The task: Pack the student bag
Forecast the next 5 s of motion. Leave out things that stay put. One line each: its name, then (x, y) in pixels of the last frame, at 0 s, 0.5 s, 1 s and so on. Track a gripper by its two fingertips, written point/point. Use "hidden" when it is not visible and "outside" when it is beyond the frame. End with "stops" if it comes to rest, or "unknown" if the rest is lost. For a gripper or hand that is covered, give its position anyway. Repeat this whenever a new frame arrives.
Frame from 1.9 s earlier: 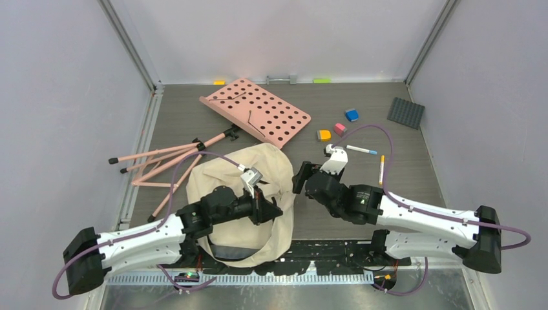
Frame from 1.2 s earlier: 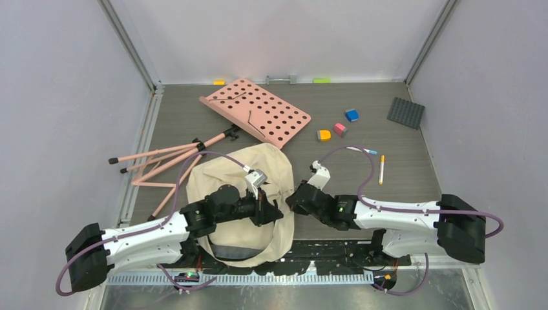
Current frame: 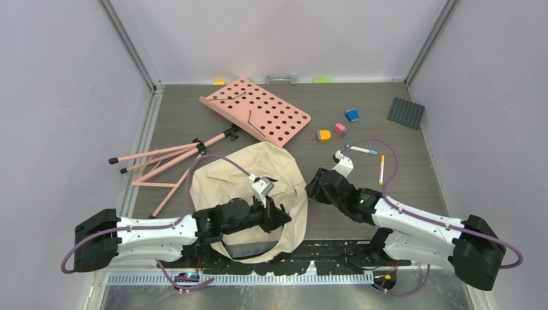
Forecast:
robot's left gripper: (289, 216)/(290, 217) (288, 214)/(294, 219) (285, 209)/(292, 213) (284, 209)/(289, 211) (285, 209)/(293, 211) (289, 210)/(296, 210) (291, 207)/(297, 207) (293, 206)/(296, 205) (293, 202)/(294, 202) (292, 205)/(292, 205) (292, 218)/(293, 218)
robot's right gripper: (307, 187)/(317, 190) (296, 188)/(313, 188) (288, 202)/(304, 199) (287, 199)/(300, 197) (287, 198)/(296, 196) (290, 196)/(298, 195) (294, 195)/(302, 194) (297, 195)/(304, 194) (299, 192)/(315, 193) (294, 188)/(306, 189) (307, 180)/(307, 180)

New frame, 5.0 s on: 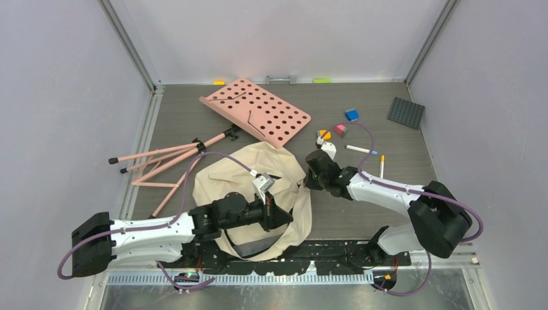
cream backpack: (253, 201) (257, 200) (258, 199) (259, 199) (259, 198) (260, 197) (263, 192) (270, 188) stops
robot's left gripper: (292, 218)/(293, 218) (288, 224)/(288, 225) (289, 229)/(290, 229) (296, 230)/(296, 231) (296, 230)/(296, 230) (297, 223)/(297, 223) (294, 214)/(295, 215) (281, 224)/(281, 224) (273, 223)/(274, 223) (280, 230)/(280, 230) (288, 230)/(289, 230)
robot's right gripper: (306, 180)/(307, 180) (309, 173)/(309, 173) (313, 162)/(327, 165) (296, 195)/(313, 196) (297, 210)/(302, 209) (307, 195)/(307, 195) (315, 181)/(316, 181) (327, 167)/(327, 168) (323, 168)/(326, 169) (328, 167)/(346, 175) (304, 196)/(322, 202)

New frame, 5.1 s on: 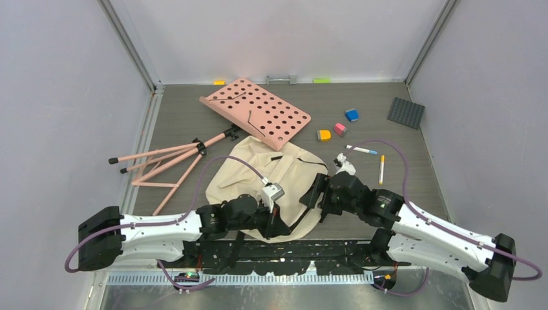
cream backpack: (270, 189) (270, 187) (271, 185) (271, 184) (271, 186) (272, 186) (276, 184) (281, 184) (281, 187) stops
robot's left gripper: (289, 229)/(289, 230) (292, 225)/(292, 226) (276, 210)/(276, 211) (275, 216)/(275, 216) (284, 222)/(284, 222) (284, 219)/(284, 219) (270, 207)/(271, 208) (267, 207)/(268, 208) (247, 173)/(270, 181) (238, 161)/(262, 164) (263, 156)/(264, 156)
robot's right gripper: (301, 200)/(318, 205) (306, 205)/(306, 206) (316, 193)/(316, 194) (315, 190)/(328, 193) (302, 209)/(321, 212) (298, 216)/(298, 216) (313, 210)/(313, 211) (318, 208)/(320, 208) (311, 177)/(338, 179) (294, 156)/(316, 160) (289, 149)/(310, 156)

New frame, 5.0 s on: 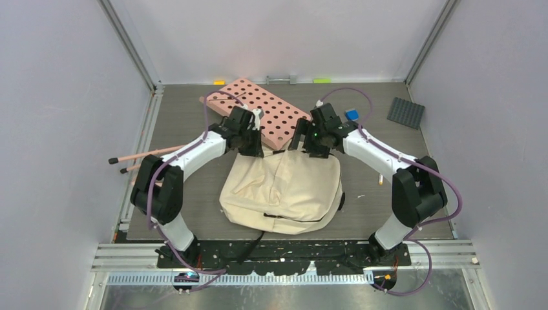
cream backpack: (282, 190) (285, 200) stops
robot's left gripper: (263, 156)/(264, 156) (255, 175)/(267, 175) (273, 156)/(282, 158) (278, 162)/(284, 164) (279, 169)/(284, 171) (277, 170)/(282, 173) (279, 172)/(280, 173) (276, 178)/(277, 179) (273, 183)/(273, 183) (273, 198)/(273, 198) (273, 212)/(273, 213)
robot's right gripper: (289, 149)/(310, 155) (291, 142)/(313, 149) (298, 138)/(321, 142) (302, 139)/(325, 143) (302, 140)/(326, 144) (303, 146)/(326, 149) (297, 151)/(318, 156) (286, 162)/(301, 168) (288, 167)/(289, 167) stops

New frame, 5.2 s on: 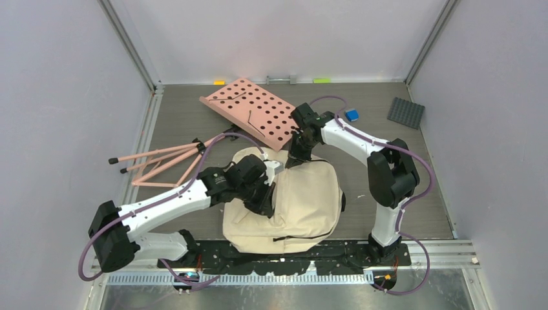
robot's left gripper: (272, 214)/(272, 214) (276, 223)/(276, 224) (268, 213)/(274, 216) (239, 176)/(262, 176) (237, 189)/(258, 188) (249, 189)/(250, 189) (247, 186)/(248, 186) (253, 161)/(273, 162) (262, 172)/(283, 176) (269, 175)/(270, 175) (270, 173)/(271, 173)
robot's right gripper: (288, 166)/(288, 166) (287, 165)/(287, 165) (284, 157)/(291, 158) (272, 164)/(293, 163) (273, 179)/(296, 176) (288, 182)/(302, 180) (302, 185)/(302, 185) (298, 187)/(298, 187) (298, 187)/(298, 187) (301, 184)/(301, 184) (312, 144)/(334, 148)

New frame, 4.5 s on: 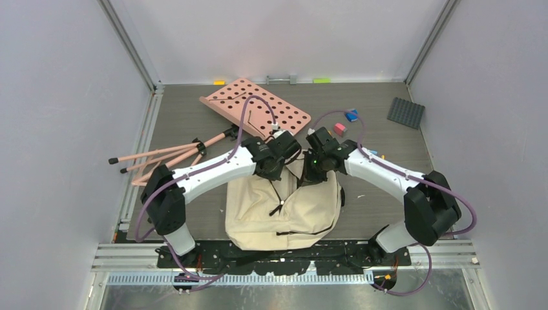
pink eraser: (340, 129) (340, 129) (340, 129) (340, 129) (340, 129) (342, 130) (323, 127) (291, 159) (285, 173) stops
robot's right gripper: (301, 184)/(301, 184) (312, 143)/(334, 147) (333, 135)/(354, 139) (337, 128)/(354, 128) (335, 127)/(345, 127) (340, 128)/(345, 128) (325, 118)/(330, 119) (285, 159)/(289, 160) (280, 167)/(290, 169) (279, 164)/(292, 165) (314, 127)/(333, 129)

